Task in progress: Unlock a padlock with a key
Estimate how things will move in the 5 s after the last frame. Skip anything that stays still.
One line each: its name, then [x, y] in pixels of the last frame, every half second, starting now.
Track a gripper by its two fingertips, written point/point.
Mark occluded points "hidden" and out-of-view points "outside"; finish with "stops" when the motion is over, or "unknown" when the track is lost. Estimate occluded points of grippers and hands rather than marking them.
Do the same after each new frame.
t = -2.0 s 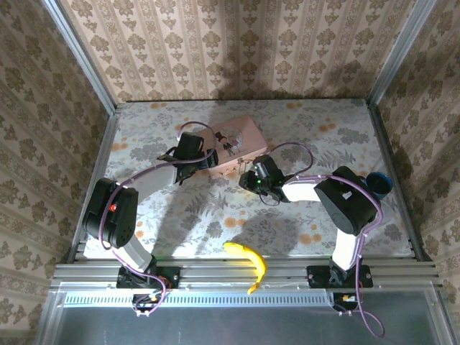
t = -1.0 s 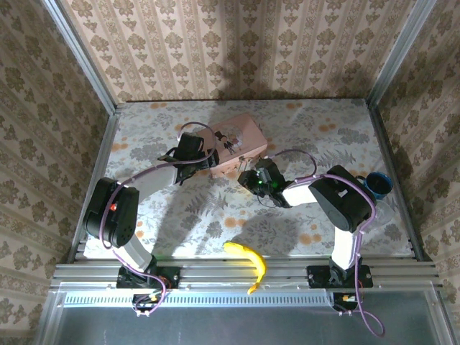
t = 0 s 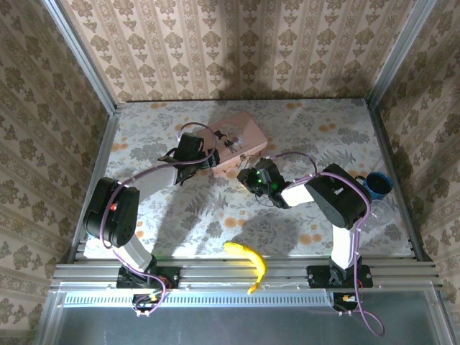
brass padlock: [242, 169] [242, 168] [243, 168] [244, 166] [245, 163] [249, 162] [254, 161] [259, 160] [274, 155] hidden hidden
robot's left gripper: [190, 159]/[213, 153] [190, 159]/[213, 153] [190, 159]/[213, 153] [191, 159]/[213, 153] [191, 159]/[214, 154] [192, 160]/[215, 154] [192, 160]/[214, 154] [189, 162]/[211, 156] [175, 169]/[196, 162] [169, 159]/[191, 150] [167, 159]/[189, 149]
robot's right gripper: [240, 174]/[243, 177] [240, 173]/[243, 176] [240, 173]/[243, 176] [240, 172]/[243, 175] [243, 168]/[245, 171] [244, 165]/[246, 168] [254, 155]/[256, 159] [256, 156]/[258, 159] [267, 157]/[271, 160] [293, 171]/[299, 172] [298, 172]/[303, 172]

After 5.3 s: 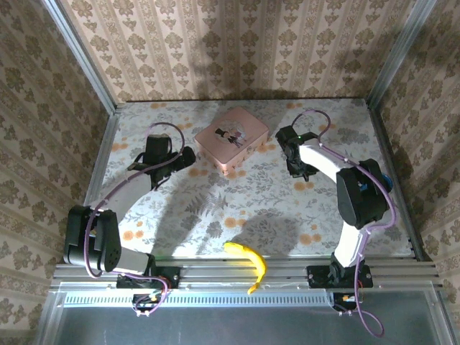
pink tin box: [231, 140] [231, 140] [231, 140] [231, 140] [231, 140] [231, 140] [230, 141] [229, 142] [231, 147] [233, 154] [235, 160]
robot's left gripper: [167, 162]/[189, 152] [167, 162]/[189, 152] [168, 163]/[189, 152] [168, 162]/[190, 152] [170, 162]/[190, 151] [182, 158]/[203, 148] [188, 154]/[208, 145] [198, 151]/[213, 143] [203, 147]/[214, 141] [205, 152]/[217, 146] [197, 153]/[216, 143]
robot's right gripper: [305, 171]/[310, 170] [302, 177]/[307, 176] [296, 179]/[302, 177] [287, 180]/[298, 179] [280, 175]/[296, 174] [267, 126]/[284, 125] [255, 120]/[269, 122] [255, 128]/[262, 130] [262, 148]/[267, 150] [263, 163]/[270, 166] [264, 164]/[276, 168]

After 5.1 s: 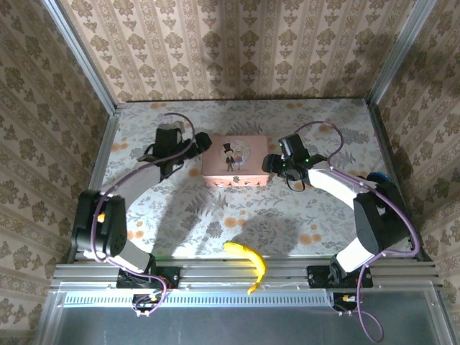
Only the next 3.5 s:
robot's left gripper: [189, 147]/[207, 137] [134, 160]/[159, 150] [124, 171]/[151, 165] [134, 167]/[160, 165] [139, 156]/[164, 156] stops
robot's right gripper: [267, 164]/[282, 168] [303, 157]/[330, 161] [315, 164]/[343, 166] [319, 159]/[346, 162] [319, 158]/[345, 160] [310, 161]/[334, 161] stops

